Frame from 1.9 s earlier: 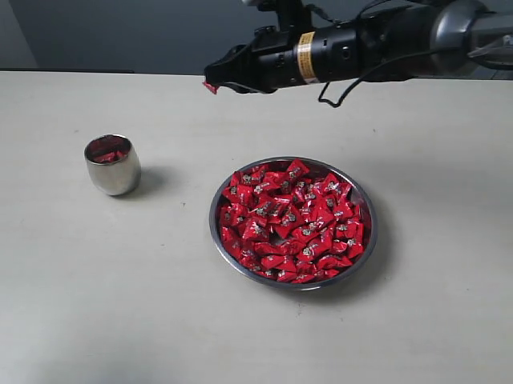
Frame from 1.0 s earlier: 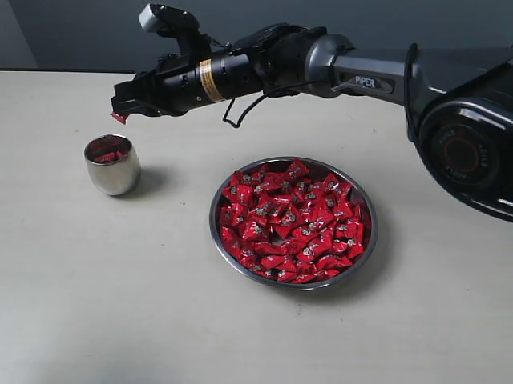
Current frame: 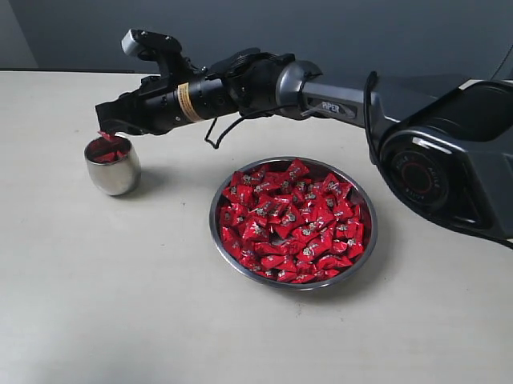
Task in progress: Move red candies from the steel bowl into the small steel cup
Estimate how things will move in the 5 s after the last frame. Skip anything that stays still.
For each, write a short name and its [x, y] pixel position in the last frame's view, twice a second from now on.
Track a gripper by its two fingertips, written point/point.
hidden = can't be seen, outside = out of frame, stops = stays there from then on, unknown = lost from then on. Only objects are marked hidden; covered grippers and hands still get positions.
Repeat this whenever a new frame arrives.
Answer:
red wrapped candy: [106, 132] [91, 122] [92, 126] [94, 131] [105, 145] [110, 148] stops
robot's right gripper: [97, 122]/[107, 121] [80, 111]/[90, 110] [81, 118]/[92, 117] [82, 118]/[92, 117] [78, 127]/[96, 125] [75, 129]/[96, 126] [97, 54]/[100, 54] [118, 3]/[118, 3] [239, 22]/[239, 22] [360, 47]/[360, 47] [410, 114]/[410, 114]

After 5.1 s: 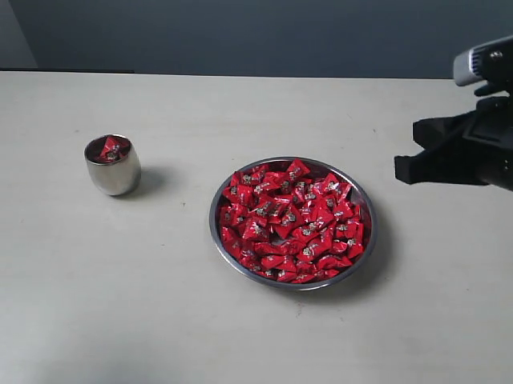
robot's right gripper: [418, 124]/[419, 124] [396, 172]/[396, 172] [359, 173]/[359, 173] [314, 190]/[314, 190] [317, 196]/[317, 196] [321, 212]/[321, 212] [311, 215]/[332, 212] [315, 216]/[335, 214] [318, 210]/[338, 208] [318, 211]/[338, 209] [314, 217]/[334, 215]

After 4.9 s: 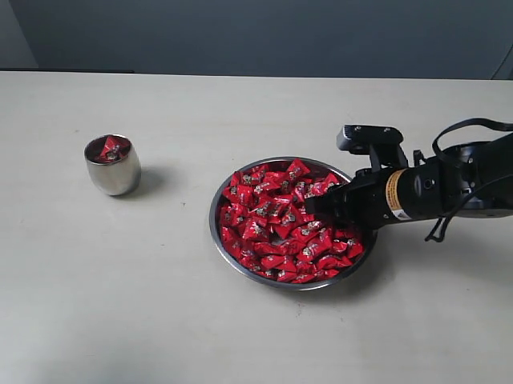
red wrapped candy: [324, 239] [320, 240] [317, 239] [316, 239] [314, 238] [318, 227] [331, 223] [330, 228] [329, 230] stops
robot's right gripper: [314, 212]/[334, 211] [309, 218]/[329, 217] [303, 216]/[322, 216] [298, 216]/[318, 216] [309, 217]/[309, 217] [315, 196]/[315, 196] [320, 180]/[320, 180] [322, 199]/[323, 199] [325, 210]/[325, 210] [322, 206]/[322, 206] [311, 221]/[328, 218]

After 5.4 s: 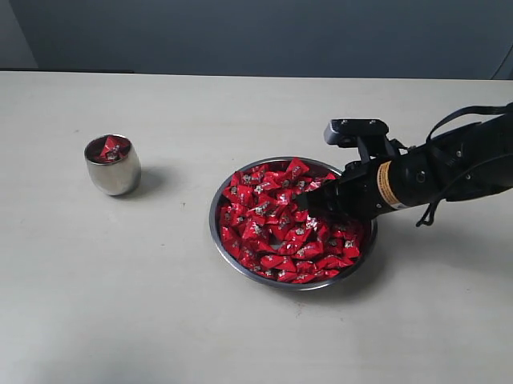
red wrapped candy: [313, 221] [313, 220] [316, 209] [320, 193] [358, 169] [385, 176] [335, 148] [245, 133] [168, 122] [130, 127] [111, 134]
robot's right gripper: [307, 210]/[324, 207] [304, 214]/[320, 212] [311, 217]/[311, 217] [315, 185]/[316, 185] [361, 132]/[362, 132] [389, 154]/[389, 154] [334, 129]/[334, 129] [235, 107]/[235, 107] [165, 108]/[165, 108] [129, 112]/[129, 112] [102, 123]/[102, 123]

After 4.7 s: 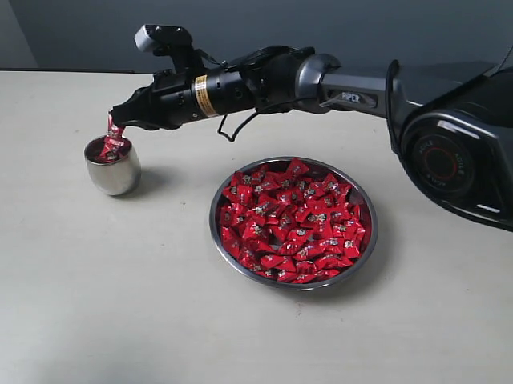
red wrapped candy: [115, 130] [109, 138] [105, 145] [108, 148] [110, 151] stops
robot's right gripper: [111, 115]/[111, 115] [102, 123]/[102, 123] [102, 129]/[102, 129] [95, 135]/[112, 132] [97, 92]/[107, 91] [149, 72]/[149, 72] [247, 84]/[247, 84] [285, 142]/[285, 142] [327, 194]/[327, 194] [344, 206]/[344, 206] [339, 208]/[340, 208]

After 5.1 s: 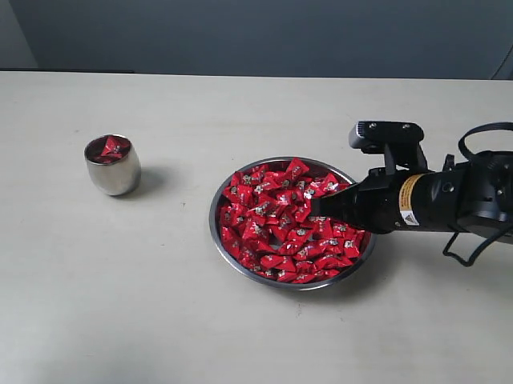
red wrapped candy: [323, 228] hidden hidden hidden [311, 200] [323, 189] [348, 205] [345, 207] [282, 145] [220, 136] [158, 127]
robot's right gripper: [336, 207]/[336, 207] [315, 207]/[337, 206] [311, 220]/[331, 220] [309, 225]/[322, 224] [312, 198]/[326, 197] [321, 172]/[336, 171] [352, 186]/[367, 186] [340, 182]/[355, 180] [271, 127]/[284, 125] [189, 110]/[200, 109] [126, 112]/[138, 110]

